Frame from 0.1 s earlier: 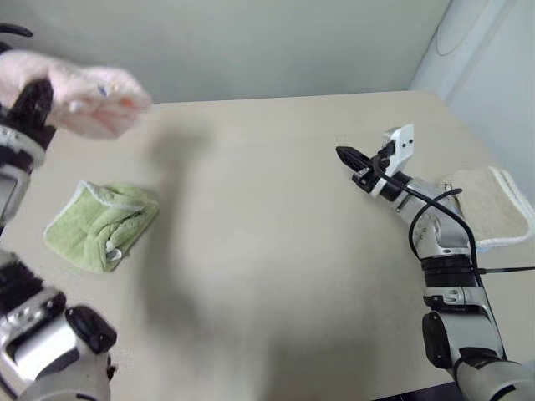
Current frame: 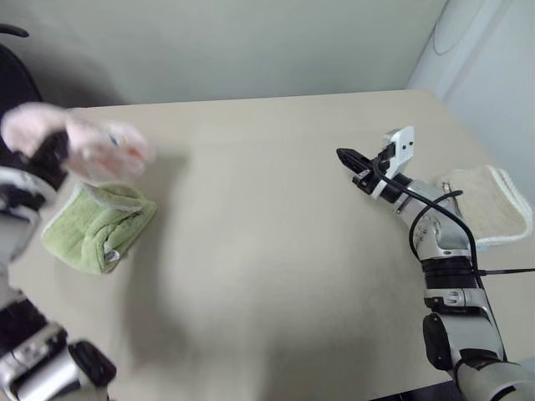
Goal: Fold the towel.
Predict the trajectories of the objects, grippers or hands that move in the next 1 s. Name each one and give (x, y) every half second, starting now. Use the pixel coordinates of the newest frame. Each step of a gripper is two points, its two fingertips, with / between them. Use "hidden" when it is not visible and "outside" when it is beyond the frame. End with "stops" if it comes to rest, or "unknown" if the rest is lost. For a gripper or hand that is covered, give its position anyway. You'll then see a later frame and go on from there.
pink embroidered towel: (79, 144) (94, 179) (106, 207)
left gripper: (62, 131)/(64, 142) (70, 180)/(71, 190) (63, 225)/(64, 234)

